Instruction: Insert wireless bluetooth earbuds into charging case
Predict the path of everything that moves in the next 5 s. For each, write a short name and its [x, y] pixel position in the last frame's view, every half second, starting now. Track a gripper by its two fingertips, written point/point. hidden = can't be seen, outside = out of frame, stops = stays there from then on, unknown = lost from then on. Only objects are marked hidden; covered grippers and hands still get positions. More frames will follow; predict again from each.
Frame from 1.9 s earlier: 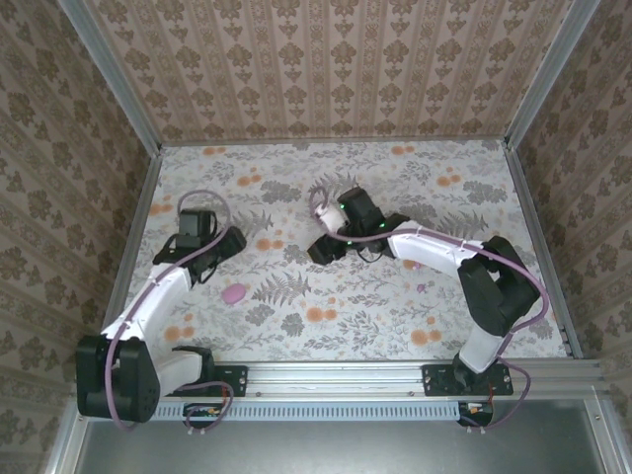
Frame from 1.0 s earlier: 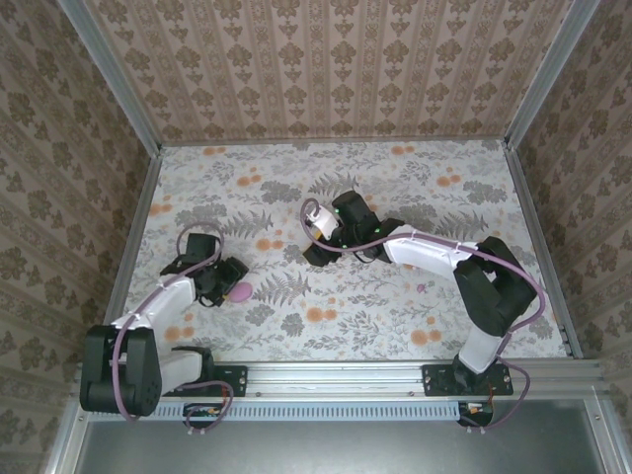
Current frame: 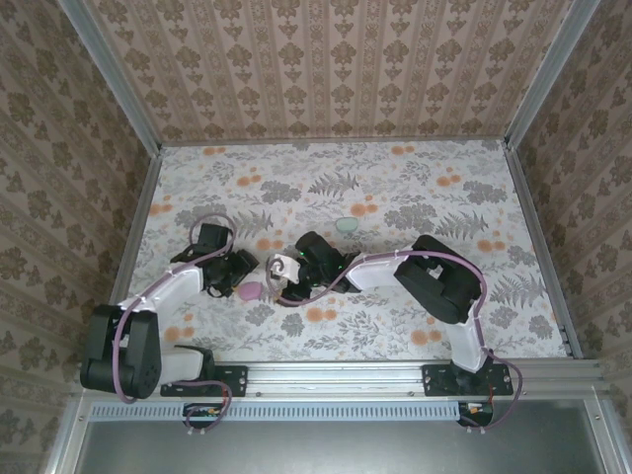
pink charging case: [250, 290] [250, 290] [262, 289] [289, 285] [302, 283] [300, 282] [309, 263] [337, 210] [339, 208] [339, 205] [339, 200]
robot's left gripper: [238, 282]/[253, 265] [218, 277]/[231, 259] [208, 273]/[221, 255] [216, 260]/[230, 244] [227, 251]/[242, 237] [231, 249]/[246, 236] [247, 237]/[262, 226] [303, 188]/[315, 186] [332, 202]/[340, 202] [336, 202]/[339, 201] [335, 197]/[338, 195]
robot's right gripper: [273, 295]/[275, 275] [255, 299]/[255, 278] [249, 301]/[249, 286] [287, 290]/[289, 277] [301, 290]/[304, 274] [302, 291]/[305, 274] [306, 279]/[309, 268] [333, 219]/[340, 207] [337, 213]/[345, 201] [334, 213]/[342, 201] [342, 216]/[353, 195]

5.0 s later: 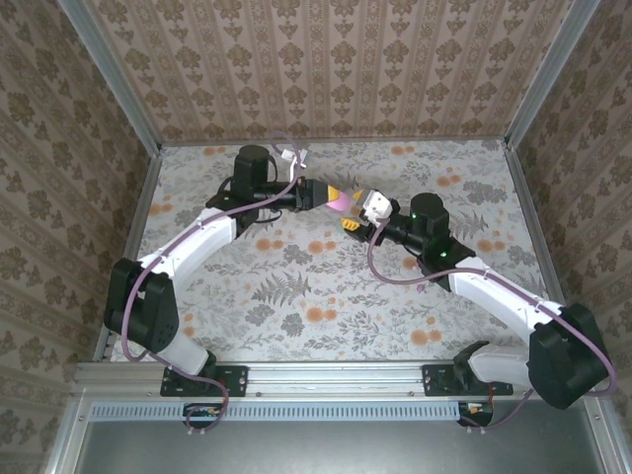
robot's left gripper: [335, 196]/[338, 195] [336, 196]/[339, 194] [336, 195]/[339, 194] [334, 196]/[340, 193] [317, 191]/[324, 205] [330, 199]/[333, 217] [333, 198]/[335, 215] [336, 199]/[338, 212] stops
robot's right gripper: [341, 216]/[353, 195] [336, 210]/[346, 190] [335, 208]/[344, 189] [337, 205]/[344, 191] [345, 202]/[348, 190] [344, 208]/[346, 197] stops

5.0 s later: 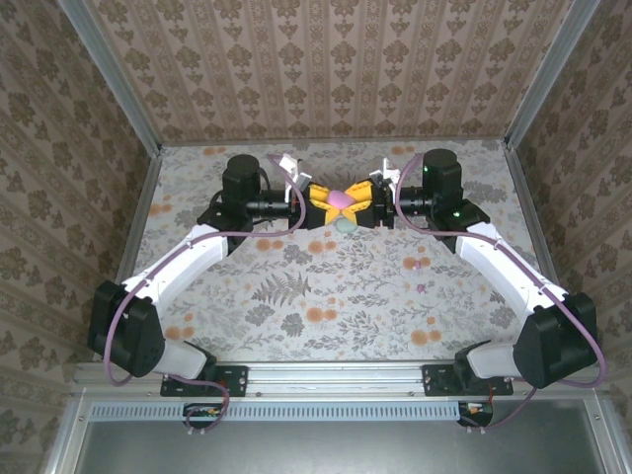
pink charging case: [341, 200] [338, 196] [335, 189] [332, 181] [330, 178] stops
robot's left gripper: [338, 201]/[339, 211] [336, 199]/[338, 208] [329, 186]/[333, 196] [327, 180]/[331, 190] stops
robot's right gripper: [343, 209]/[344, 196] [343, 211]/[346, 190] [348, 174]/[357, 175] [336, 167]/[339, 180] [333, 170]/[333, 176] stops

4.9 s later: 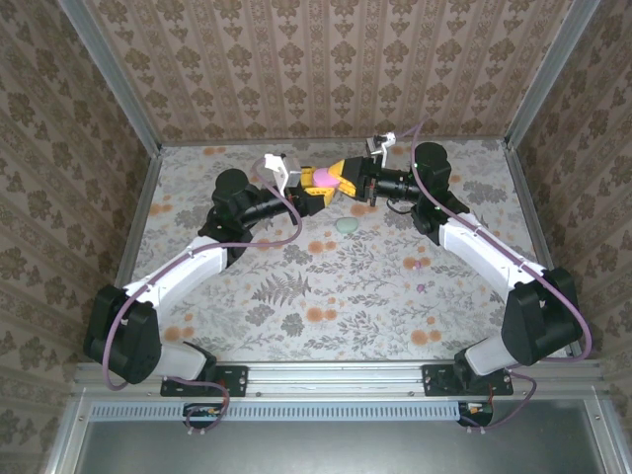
robot's right gripper: [331, 170]/[331, 176] [340, 168]/[347, 178] [344, 186]/[356, 182] [342, 189]/[354, 186] [342, 186]/[355, 184] [344, 173]/[358, 172] [346, 168]/[363, 168] [426, 234]/[437, 244] [419, 262]/[427, 268] [418, 261]/[425, 266] [412, 262]/[419, 266]

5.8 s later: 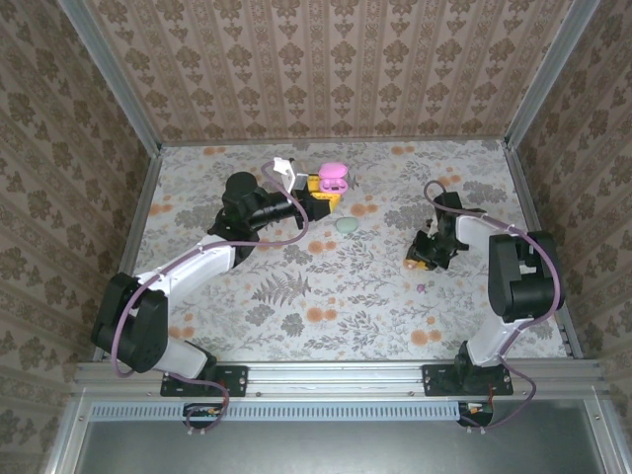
robot's right gripper: [409, 260]/[414, 263] [407, 247]/[412, 249] [392, 197]/[398, 198] [360, 183]/[365, 184] [334, 184]/[339, 185] [333, 187]/[338, 187] [334, 185]/[340, 186] [332, 182]/[338, 183] [330, 184]/[337, 184] stops

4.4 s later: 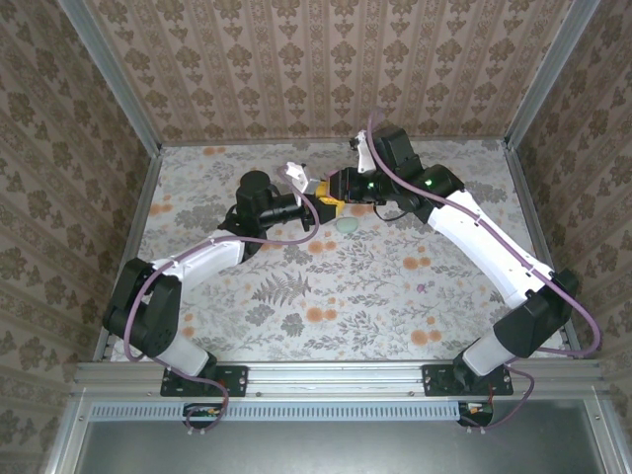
robot's right gripper: [329, 185]/[337, 185] [328, 186]/[336, 186] [335, 187]/[343, 188] [364, 181]/[373, 184] [420, 266]/[431, 273] [419, 284]/[430, 290] [418, 283]/[429, 288] [416, 280]/[426, 283] [415, 284]/[425, 287] stops

